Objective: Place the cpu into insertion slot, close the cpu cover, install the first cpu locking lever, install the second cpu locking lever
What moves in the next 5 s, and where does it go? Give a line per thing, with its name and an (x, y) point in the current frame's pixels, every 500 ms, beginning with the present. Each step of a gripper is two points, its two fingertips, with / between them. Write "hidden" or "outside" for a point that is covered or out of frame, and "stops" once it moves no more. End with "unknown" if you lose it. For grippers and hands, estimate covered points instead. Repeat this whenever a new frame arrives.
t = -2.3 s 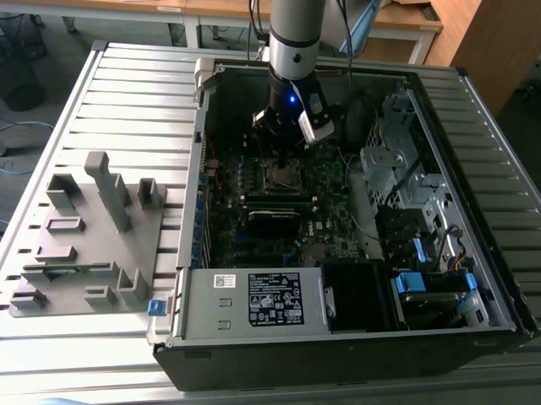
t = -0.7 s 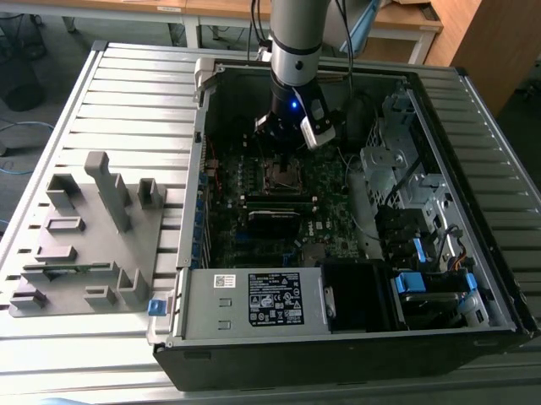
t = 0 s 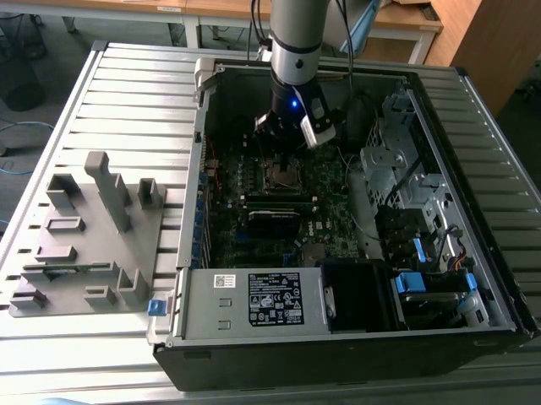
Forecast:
gripper: (273, 173)/(272, 173) (273, 173)/(272, 173) (273, 173)/(272, 173) (273, 172)/(272, 172) (273, 172)/(272, 172) (273, 171)/(272, 171) (273, 170)/(273, 170) (273, 169)/(273, 169) (273, 167)/(273, 167) (273, 164)/(273, 164) (274, 161)/(273, 161)

